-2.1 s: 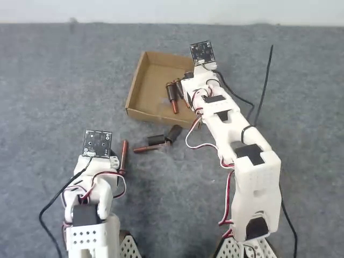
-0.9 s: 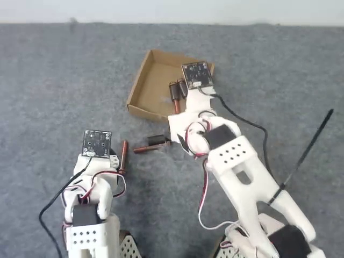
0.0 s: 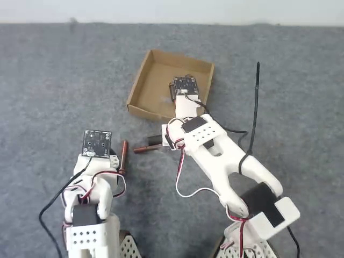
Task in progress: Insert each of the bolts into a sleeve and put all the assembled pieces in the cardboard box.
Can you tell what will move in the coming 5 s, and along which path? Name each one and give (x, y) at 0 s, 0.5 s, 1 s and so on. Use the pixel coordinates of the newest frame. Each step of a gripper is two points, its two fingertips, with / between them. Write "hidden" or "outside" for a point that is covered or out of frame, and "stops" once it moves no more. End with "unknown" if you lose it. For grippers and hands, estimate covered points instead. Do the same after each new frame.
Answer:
right gripper: (170, 132)/(187, 131) (167, 133)/(183, 132) (168, 135)/(180, 134) (189, 131)/(200, 131) (210, 129)/(220, 129) (223, 132)/(233, 132) (235, 135)/(246, 135) (236, 137)/(247, 137) (237, 138)/(248, 138) (236, 140)/(246, 139) (236, 140)/(246, 140)

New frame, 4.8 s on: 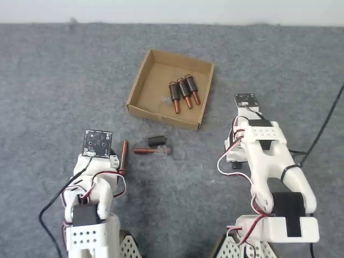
copper bolt: (153, 150) (153, 150) (153, 150) (153, 150) hidden hidden hidden hidden hidden (159, 150) (146, 153)
left gripper: (104, 150)/(109, 150) (98, 150)/(103, 149) (107, 153)/(113, 154) (121, 146)/(130, 151) (140, 139)/(149, 148) (152, 137)/(160, 150) (154, 138)/(161, 151) (156, 139)/(162, 152) (160, 146)/(162, 153) (162, 143)/(166, 149) (147, 142)/(154, 146)

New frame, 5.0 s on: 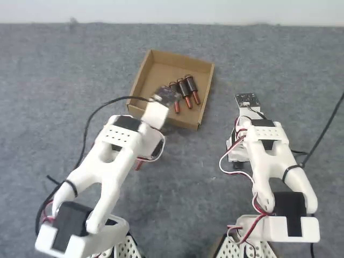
copper bolt: (146, 153) (141, 152) (136, 151) (136, 151) (136, 151) (132, 148) (123, 136) (114, 123) (110, 116) (107, 110) (107, 110)
left gripper: (147, 142)/(154, 146) (140, 142)/(147, 144) (133, 141)/(140, 142) (132, 142)/(139, 143) (132, 142)/(139, 143) (130, 140)/(137, 140) (119, 128)/(126, 127) (109, 117)/(116, 114) (105, 110)/(112, 107) (102, 105)/(109, 102) (102, 105)/(109, 102)
right gripper: (237, 140)/(247, 140) (237, 140)/(247, 140) (237, 140)/(247, 140) (237, 140)/(247, 140) (237, 140)/(247, 140) (237, 140)/(247, 140) (237, 140)/(247, 140) (237, 140)/(247, 140) (241, 121)/(251, 121) (245, 97)/(255, 97) (208, 57)/(219, 55)

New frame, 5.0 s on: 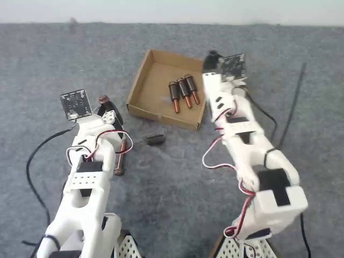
black sleeve: (213, 58) (189, 71) (175, 111) (175, 125) (170, 130) (165, 136) (161, 142) stops
copper bolt: (107, 110) (107, 110) (107, 110) (107, 110) (121, 110) (134, 111) (147, 111) (149, 116) (150, 120) stops
left gripper: (102, 105)/(109, 102) (102, 105)/(109, 102) (102, 105)/(109, 102) (102, 105)/(109, 102) (114, 105)/(122, 103) (127, 106)/(135, 105) (139, 106)/(148, 106) (141, 110)/(150, 111) (143, 115)/(152, 115) stops
right gripper: (208, 57)/(219, 55) (183, 71)/(195, 68) (171, 112)/(181, 107) (170, 127)/(181, 121) (165, 133)/(176, 126) (161, 138)/(171, 132) (156, 144)/(166, 138) stops

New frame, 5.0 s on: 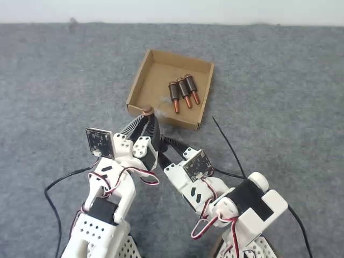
black sleeve: (161, 144) (161, 144) (162, 143) (162, 143) (163, 140) (163, 137) (164, 138) (167, 137) (167, 137) (168, 138) (172, 137)
copper bolt: (151, 120) (152, 121) (156, 125) (158, 128) (159, 128) (161, 130) (161, 132) (167, 136) (167, 137) (168, 137) (171, 136)
left gripper: (144, 115)/(153, 116) (145, 117)/(154, 117) (149, 120)/(158, 120) (152, 123)/(160, 123) (152, 123)/(161, 124) (154, 125)/(163, 126) (155, 127)/(163, 128) (155, 126)/(175, 132) (148, 124)/(169, 128) (133, 116)/(153, 117) (119, 116)/(131, 116)
right gripper: (157, 146)/(166, 139) (157, 146)/(166, 139) (158, 146)/(166, 139) (158, 145)/(167, 138) (159, 142)/(168, 136) (159, 138)/(168, 132) (160, 139)/(169, 133) (163, 137)/(173, 132) (163, 138)/(172, 132) (163, 138)/(173, 133) (167, 137)/(177, 132)

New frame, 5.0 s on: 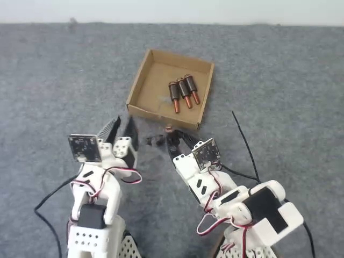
black sleeve: (172, 137) (175, 135) (173, 127) (181, 92) (190, 73) (197, 78) hidden (200, 79) stops
copper bolt: (171, 136) (174, 134) (173, 127) (182, 94) (192, 77) (198, 83) hidden (200, 84) stops
left gripper: (119, 116)/(131, 116) (99, 135)/(103, 135) (99, 140)/(104, 139) (99, 140)/(104, 139) (100, 140)/(105, 139) (102, 140)/(106, 140) (102, 140)/(106, 140) (101, 139)/(106, 139) (97, 139)/(101, 139) (90, 136)/(94, 136) (84, 133)/(88, 133)
right gripper: (167, 137)/(177, 132) (170, 134)/(180, 130) (168, 127)/(178, 122) (176, 92)/(187, 88) (186, 72)/(196, 70) (193, 78)/(204, 76) (189, 83)/(202, 79) (163, 116)/(175, 109) (151, 144)/(161, 135) (152, 146)/(161, 135) (153, 149)/(160, 136)

